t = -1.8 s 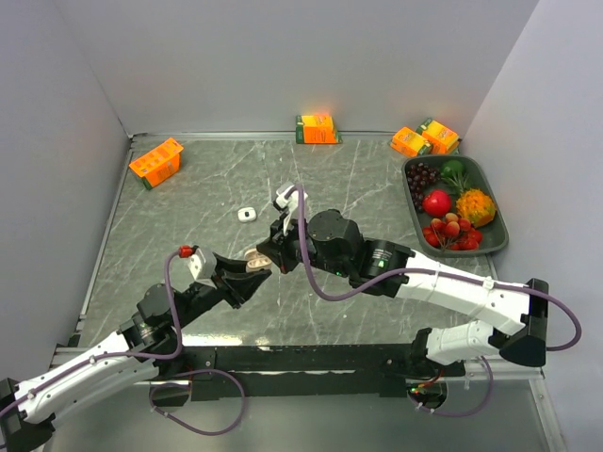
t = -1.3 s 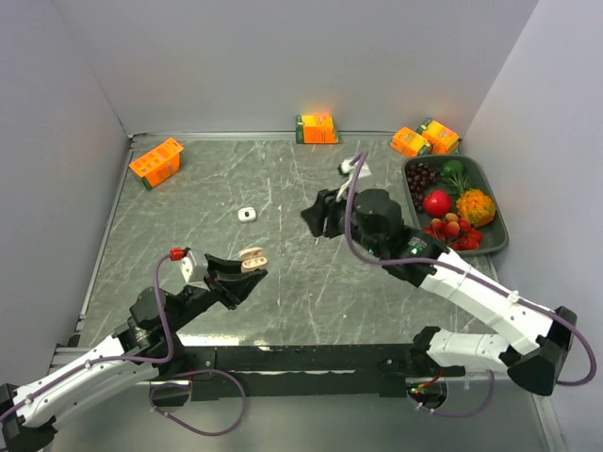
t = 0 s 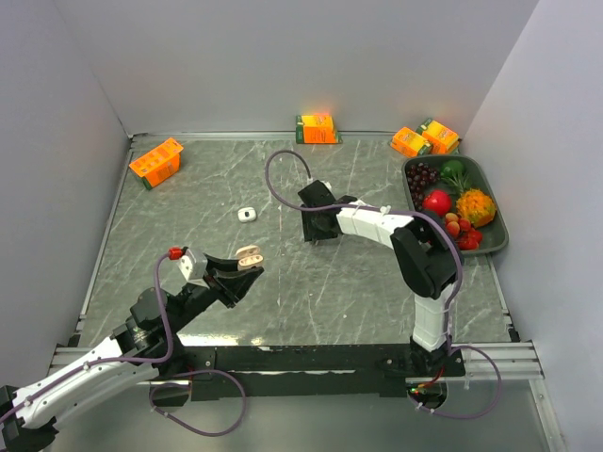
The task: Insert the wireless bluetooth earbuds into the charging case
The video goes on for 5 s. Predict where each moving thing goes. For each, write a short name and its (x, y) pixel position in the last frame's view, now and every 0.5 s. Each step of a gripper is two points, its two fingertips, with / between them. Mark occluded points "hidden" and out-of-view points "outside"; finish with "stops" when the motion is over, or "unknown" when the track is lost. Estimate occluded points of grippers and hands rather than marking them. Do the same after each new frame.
beige charging case: (250, 257) (250, 257) (250, 257) (252, 256) (256, 253) (260, 249) stops
beige wireless earbud: (316, 242) (316, 242) (316, 242) hidden hidden (284, 238) (272, 242) (256, 247) stops
robot's left gripper: (257, 261)/(262, 267) (257, 261)/(263, 268) (258, 261)/(263, 268) (258, 261)/(264, 268) (265, 259)/(271, 265) (269, 252)/(274, 258) stops
robot's right gripper: (310, 238)/(323, 237) (312, 239)/(322, 238) (311, 238)/(321, 237) (317, 238)/(321, 237) (305, 216)/(308, 215) (291, 232)/(295, 230) (266, 249)/(269, 246) (255, 247)/(259, 243) (252, 247)/(256, 244) stops

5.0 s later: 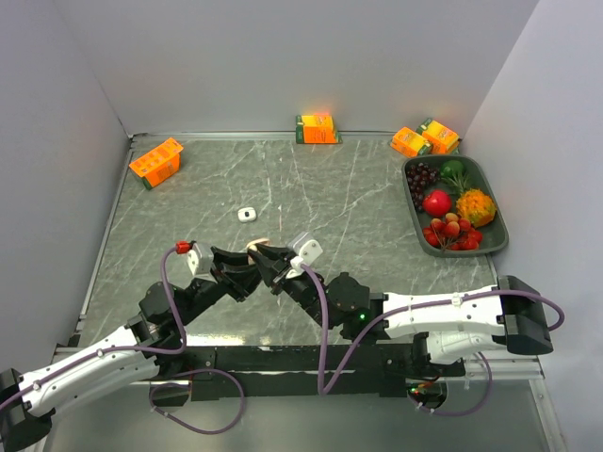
beige charging case: (259, 250) (257, 250) (255, 248) (254, 247) (246, 244) (239, 245) stops
beige wireless earbud: (253, 248) (253, 249) hidden (308, 323) stops
robot's left gripper: (268, 254)/(273, 261) (268, 254)/(273, 261) (265, 252)/(270, 259) (263, 251)/(269, 258) (256, 248)/(263, 254) (247, 249)/(253, 253) stops
robot's right gripper: (249, 248)/(253, 245) (247, 250)/(253, 244) (250, 252)/(263, 241) (254, 254)/(274, 238) (317, 233)/(336, 231) (303, 301)/(319, 299) (297, 315)/(312, 314) (301, 320)/(317, 319) (303, 322)/(316, 321) stops

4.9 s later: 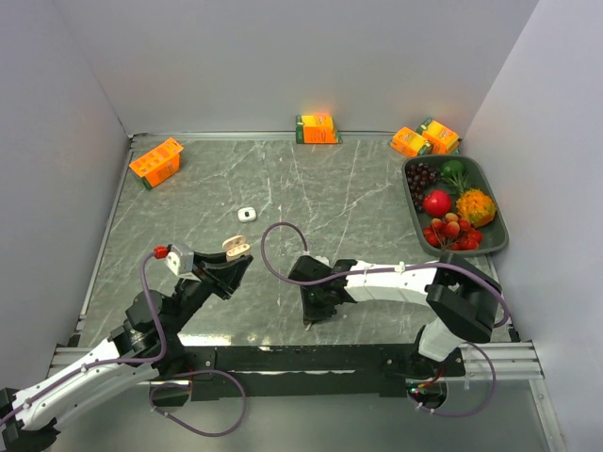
beige charging case: (236, 247) (236, 247) (254, 248) (265, 254) (265, 256) (264, 256) hidden hidden hidden hidden (258, 250)
robot's left gripper: (245, 251)/(251, 256) (246, 251)/(252, 256) (261, 250)/(267, 257) (272, 256)/(278, 264) (273, 256)/(278, 264) (272, 255)/(277, 263) (271, 255)/(276, 263) (271, 255)/(276, 263) (270, 255)/(275, 262) stops
robot's right gripper: (306, 321)/(311, 321) (301, 280)/(307, 279) (297, 243)/(303, 240) (282, 248)/(287, 244) (259, 249)/(264, 244) (259, 246)/(264, 241) (255, 250)/(260, 245) (254, 250)/(259, 246) (251, 253)/(257, 248) (248, 259)/(266, 244) (255, 255)/(279, 236)

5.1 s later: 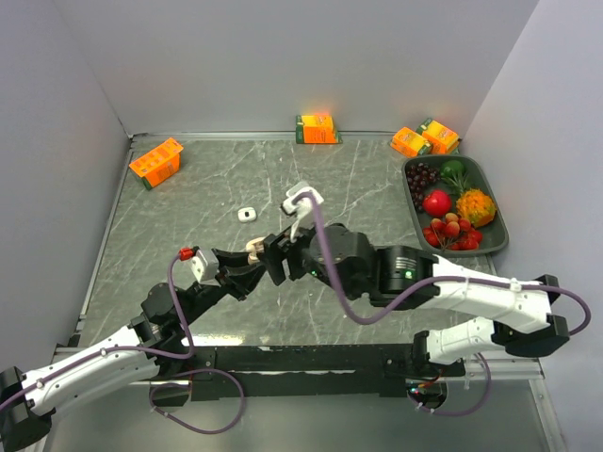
robot's left gripper: (267, 252)/(273, 259) (267, 251)/(272, 259) (263, 241)/(269, 247) (270, 244)/(276, 251) (270, 247)/(275, 253) (269, 247)/(274, 254) (268, 247)/(273, 254) (268, 248)/(273, 255) (267, 247)/(272, 254) (264, 245)/(270, 252) (227, 239)/(234, 244)
robot's right gripper: (258, 252)/(282, 233) (254, 245)/(270, 232) (259, 235)/(268, 228) (250, 233)/(265, 221) (248, 244)/(262, 232) (247, 246)/(258, 236) (248, 245)/(258, 237) (246, 248)/(259, 238) (247, 244)/(260, 235) (256, 234)/(270, 225) (280, 260)/(291, 253)

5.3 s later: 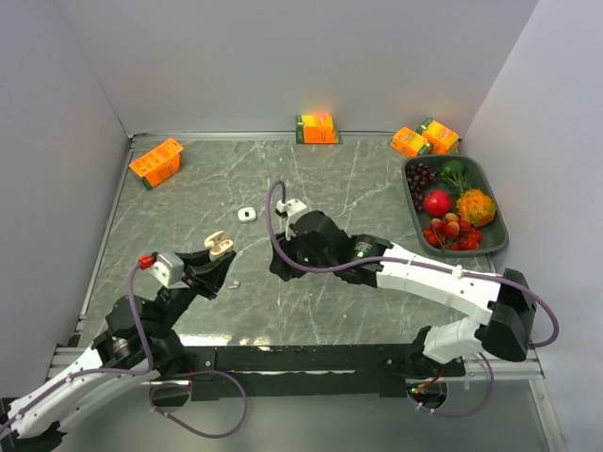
beige charging case: (219, 244) (240, 249) (252, 252) (250, 252) (250, 252) (250, 253) (249, 253) (248, 248) (244, 244) stops
robot's left gripper: (227, 245)/(235, 251) (252, 254)/(259, 263) (258, 253)/(264, 261) (256, 251)/(263, 259) (257, 251)/(263, 259) (259, 251)/(265, 259) (258, 250)/(265, 258) (256, 247)/(263, 254) (249, 241)/(257, 248) stops
robot's right gripper: (271, 268)/(281, 261) (264, 233)/(278, 224) (257, 248)/(271, 237) (246, 250)/(261, 238) (243, 254)/(257, 243) (239, 253)/(252, 243) (242, 251)/(248, 246) (243, 248)/(246, 246) (244, 248)/(244, 248) (246, 254)/(256, 248) (239, 249)/(255, 239)

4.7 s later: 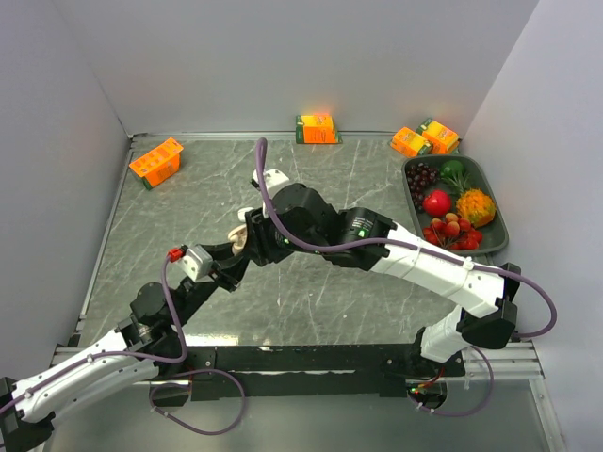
beige charging case: (240, 238) (242, 242) (243, 245) hidden hidden hidden (247, 248) (244, 246) (237, 238) (221, 226) (198, 223)
robot's left gripper: (249, 239)/(256, 246) (253, 242)/(260, 249) (254, 243)/(261, 250) (254, 243)/(261, 250) (256, 244)/(262, 251) (255, 244)/(262, 251) (255, 245)/(262, 252) (252, 242)/(259, 249) (245, 236)/(253, 241) (225, 221)/(234, 224) (203, 224)/(212, 225)
robot's right gripper: (244, 251)/(256, 244) (237, 243)/(253, 233) (234, 239)/(249, 230) (235, 241)/(248, 233) (231, 243)/(243, 236) (236, 240)/(242, 237) (238, 242)/(243, 240) (238, 241)/(242, 239) (236, 234)/(240, 234) (244, 244)/(244, 244) (261, 270)/(270, 265)

